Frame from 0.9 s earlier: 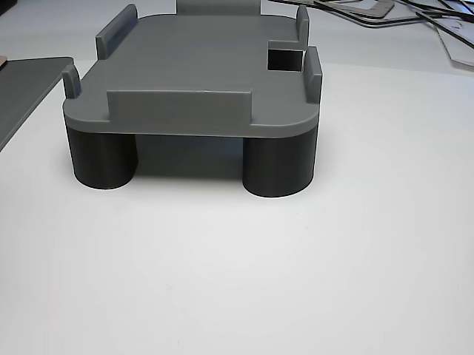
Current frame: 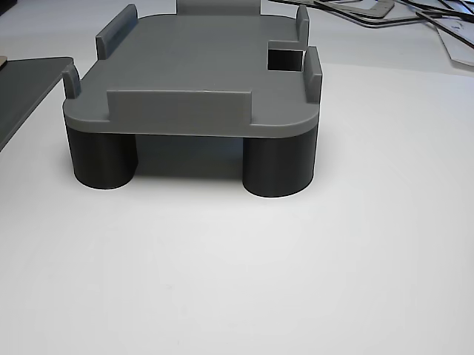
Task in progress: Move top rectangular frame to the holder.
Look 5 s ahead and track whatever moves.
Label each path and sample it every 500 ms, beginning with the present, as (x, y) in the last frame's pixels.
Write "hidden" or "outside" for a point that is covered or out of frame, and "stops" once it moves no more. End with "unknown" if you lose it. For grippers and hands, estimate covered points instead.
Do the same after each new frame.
black rectangular frame with beige tape: (1, 62) (1, 62) (1, 62) (1, 62) (1, 62) (1, 62) hidden hidden (54, 1) (94, 8) (145, 18)

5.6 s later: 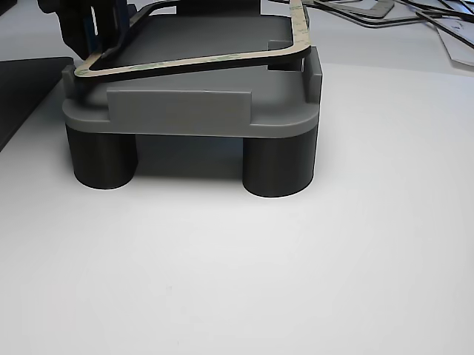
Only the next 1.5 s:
black rectangular frame with beige tape: (205, 29) (200, 33) (201, 44) (202, 54)

